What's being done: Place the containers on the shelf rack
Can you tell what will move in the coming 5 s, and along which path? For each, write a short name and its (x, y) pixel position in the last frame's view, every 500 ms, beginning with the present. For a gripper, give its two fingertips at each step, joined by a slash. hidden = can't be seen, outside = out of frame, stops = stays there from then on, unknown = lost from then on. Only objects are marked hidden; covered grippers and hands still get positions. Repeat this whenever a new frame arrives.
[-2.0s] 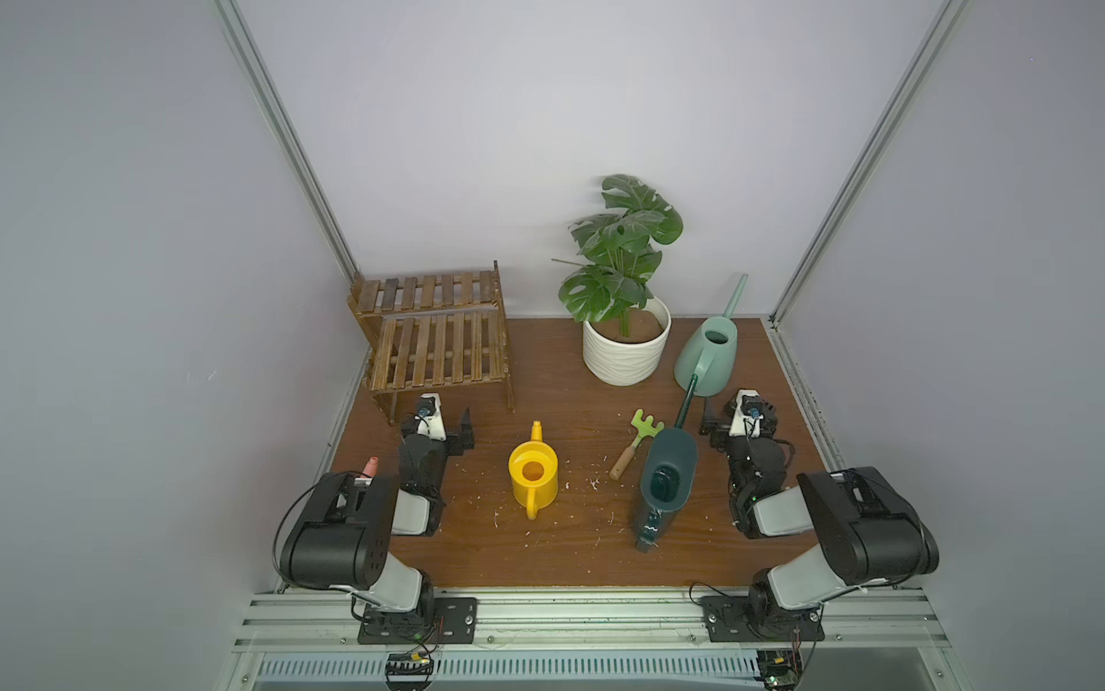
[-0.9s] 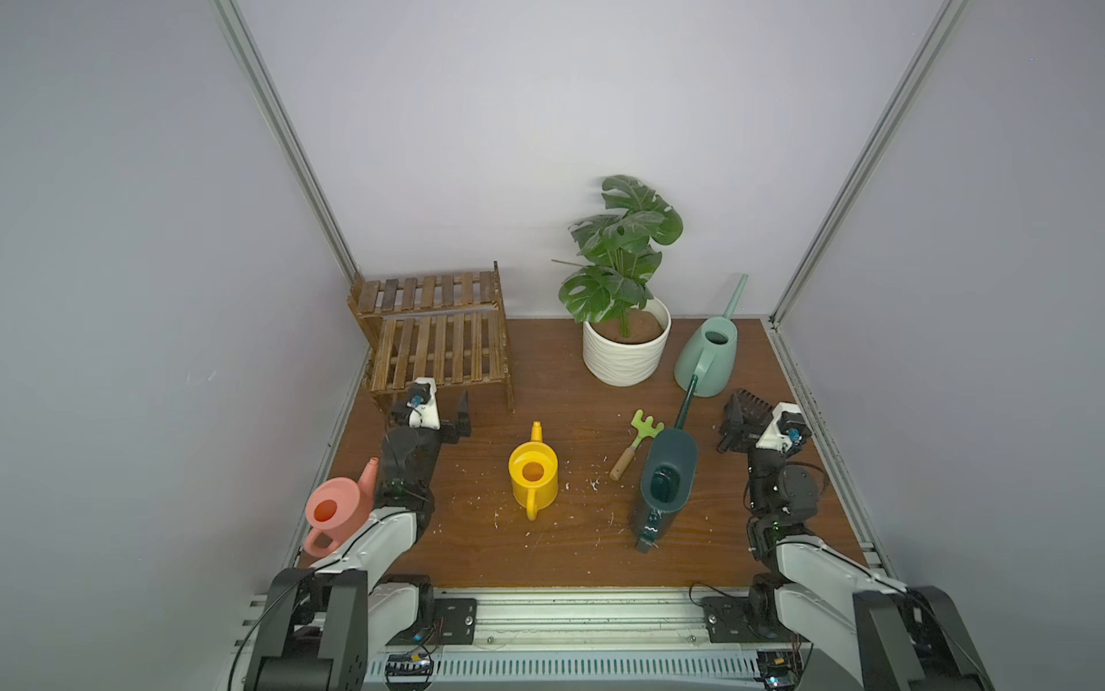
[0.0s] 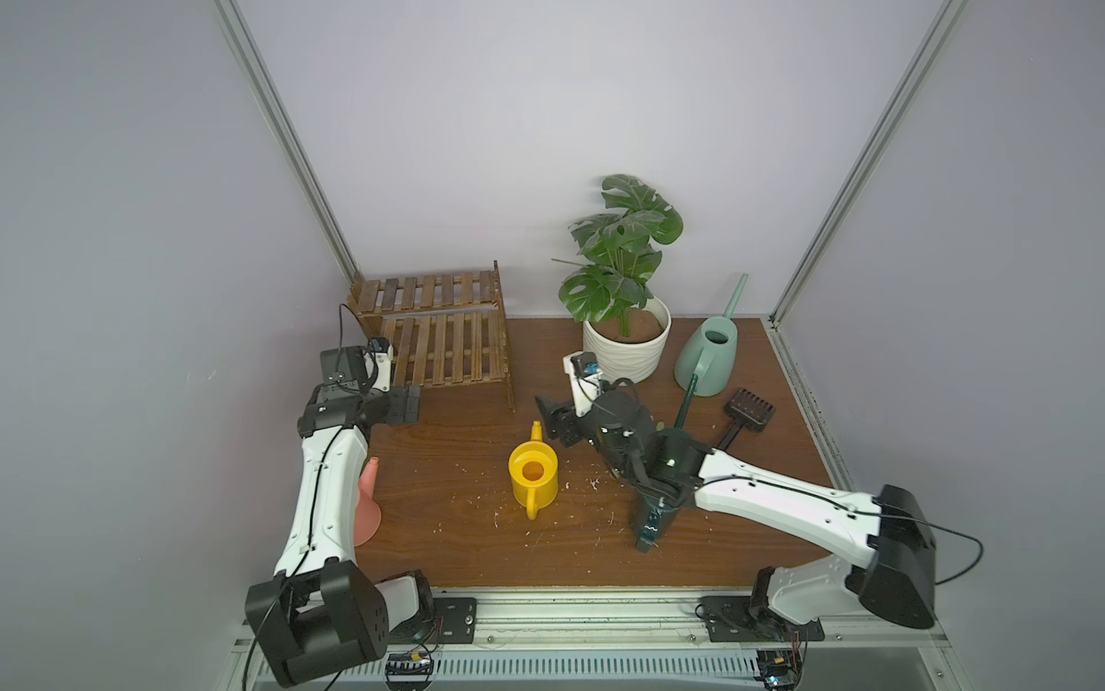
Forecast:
wooden slatted shelf rack: (433, 335) (433, 335) (433, 335) (433, 335) (437, 335) (447, 337) (462, 340) (468, 342) (473, 344) (481, 345) (483, 345)
robot's left gripper: (368, 395)/(415, 398) (346, 366)/(385, 366) (358, 366)/(386, 366) (369, 368)/(385, 367) (375, 369)/(384, 368) (388, 373)/(396, 373) (408, 375)/(416, 374) (409, 376)/(415, 376) (415, 379)/(419, 379) (418, 381)/(430, 381) (395, 382)/(436, 386)
robot's right gripper: (538, 396)/(573, 383) (476, 366)/(508, 357) (493, 356)/(515, 351) (494, 357)/(513, 353) (502, 359)/(513, 357) (518, 362)/(526, 362) (543, 373)/(548, 373) (543, 374)/(545, 374) (548, 384)/(549, 384) (553, 381)/(561, 381) (555, 373)/(577, 373)

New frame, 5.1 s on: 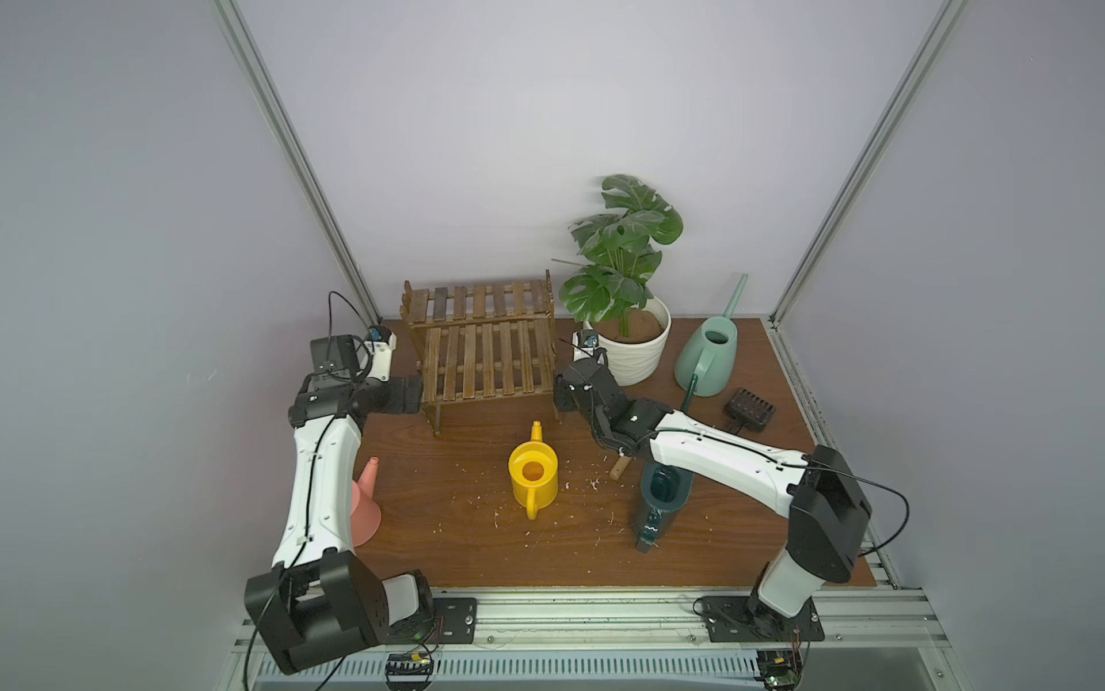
pink watering can: (342, 508) (342, 508) (342, 508) (342, 508) (342, 508) (342, 508) (344, 508) (353, 498) (367, 476) (372, 458) (374, 449)
robot's left gripper: (377, 383)/(422, 388) (333, 431)/(383, 440) (284, 462)/(340, 464) (287, 490)/(343, 490) (303, 494)/(358, 493) (322, 510)/(374, 507) (300, 508)/(355, 504) (314, 520)/(363, 515) (358, 495)/(383, 494) (358, 481)/(378, 480) (371, 474)/(377, 474)
robot's right gripper: (555, 372)/(581, 371) (537, 381)/(577, 367) (531, 386)/(572, 368) (528, 388)/(569, 370) (527, 391)/(568, 373) (526, 394)/(567, 376) (525, 396)/(566, 378) (525, 397)/(565, 379) (522, 400)/(562, 383) stops

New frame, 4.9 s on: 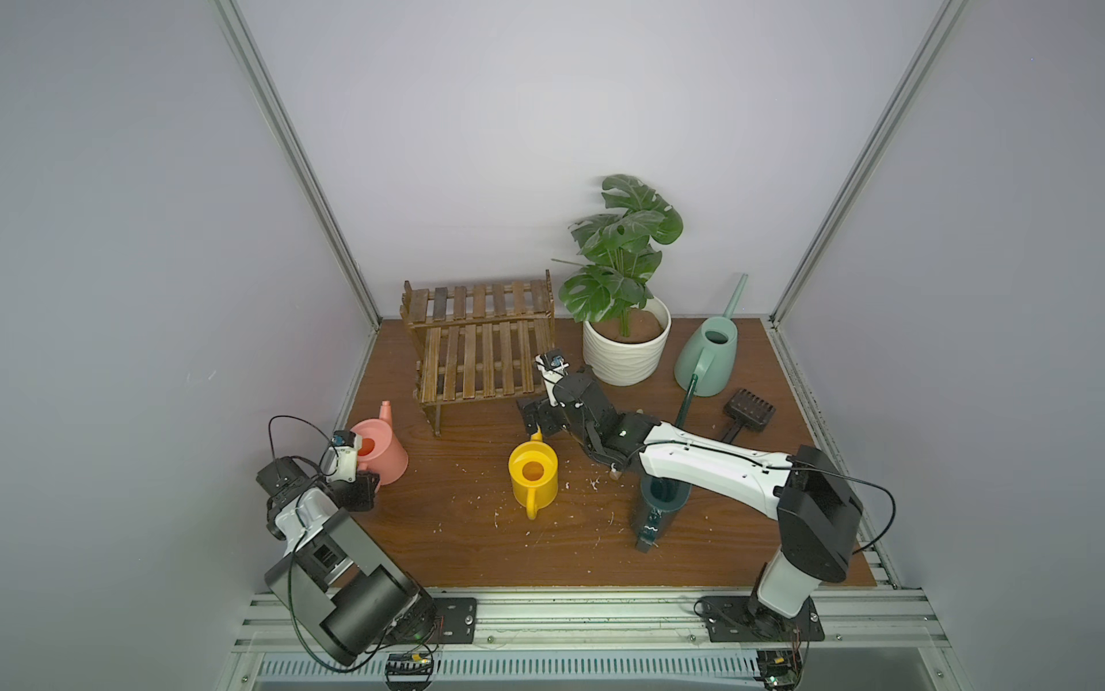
pink watering can: (375, 451) (370, 437) (366, 385) (392, 359) (442, 378) (447, 387) (439, 379) (440, 373) stops
robot's left gripper: (370, 476)/(379, 476) (363, 467)/(369, 467) (365, 416)/(372, 416) (406, 394)/(413, 395) (435, 418)/(441, 419) (437, 418)/(443, 419) (437, 408)/(444, 408) (438, 402)/(444, 402) (439, 400)/(447, 400) (436, 400)/(451, 400) (430, 398)/(452, 398)
robot's right gripper: (518, 401)/(558, 384) (517, 403)/(557, 386) (526, 399)/(568, 383) (537, 398)/(579, 381) stops

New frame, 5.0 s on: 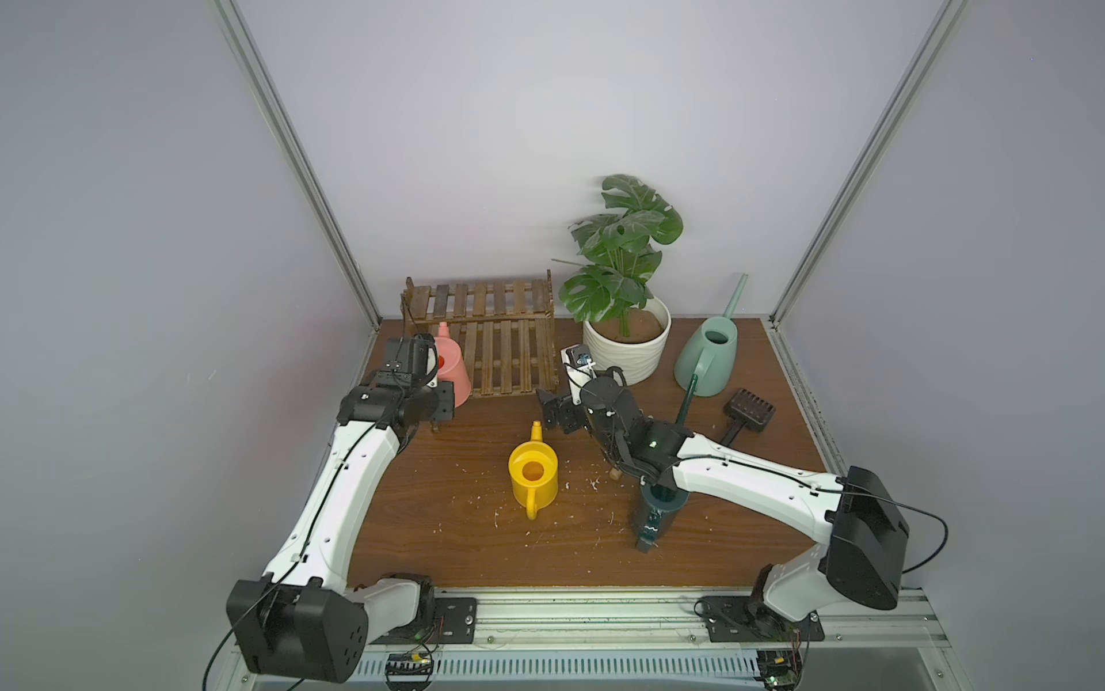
yellow watering can: (533, 473) (533, 473) (533, 473) (533, 473) (533, 469) (531, 465) (528, 462) (519, 403) (511, 366) stops
robot's left gripper: (429, 398)/(452, 398) (402, 398)/(452, 400) (410, 388)/(461, 396) (417, 390)/(467, 401) (416, 393)/(466, 403) (417, 394)/(467, 404) (412, 389)/(462, 397) stops
robot's right gripper: (538, 391)/(581, 375) (541, 395)/(583, 381) (534, 456)/(574, 442) (512, 519)/(549, 509) (525, 499)/(548, 495) (535, 497)/(541, 496) (534, 499)/(540, 497) (522, 439)/(528, 437) (517, 398)/(523, 397) stops

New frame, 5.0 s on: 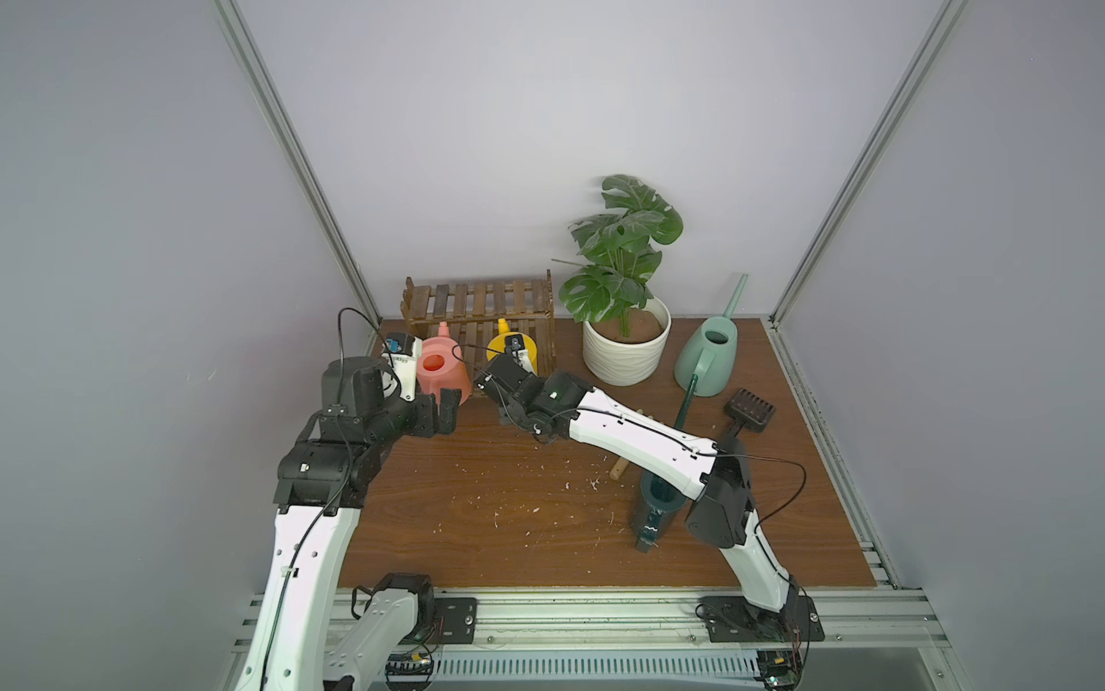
robot's left gripper: (408, 386)/(459, 394) (408, 386)/(459, 394) (408, 386)/(459, 394) (408, 386)/(459, 394) (408, 386)/(459, 394) (425, 386)/(473, 400) (542, 414)/(573, 443) (630, 503)/(652, 556) (635, 494)/(662, 542) (615, 484)/(635, 516) (625, 484)/(637, 505)
robot's right gripper: (517, 393)/(523, 391) (516, 392)/(523, 390) (511, 393)/(524, 391) (509, 395)/(524, 392) (509, 394)/(525, 391) (558, 397)/(583, 394) (675, 366)/(716, 375) (708, 365)/(757, 380) (723, 367)/(775, 383) (730, 375)/(782, 392) (739, 382)/(789, 402)

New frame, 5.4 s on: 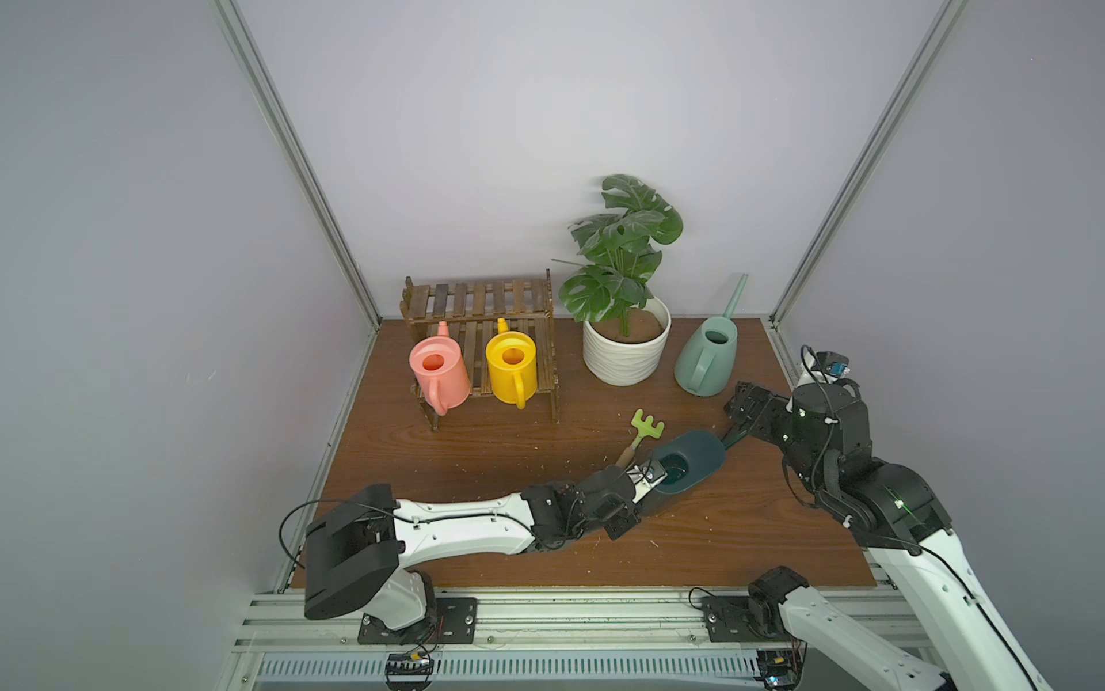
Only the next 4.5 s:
dark teal watering can: (679, 470) (679, 468) (677, 474) (680, 461) (667, 440) (662, 376) (622, 287) (520, 228) (452, 244) (452, 261)
robot's left gripper: (634, 487)/(640, 496) (636, 483)/(642, 493) (628, 486)/(633, 496) (628, 470)/(633, 481) (616, 451)/(622, 461) (607, 402)/(615, 412) (572, 325)/(583, 332) (497, 281)/(509, 284) (437, 288)/(449, 289) (441, 294)/(452, 295)
robot's right gripper: (739, 384)/(790, 405) (739, 385)/(788, 405) (748, 365)/(801, 383) (784, 326)/(845, 349) (843, 313)/(910, 347) (823, 334)/(881, 362) (779, 332)/(826, 345) (629, 358)/(668, 346) (537, 389)/(580, 363) (539, 386)/(584, 361)

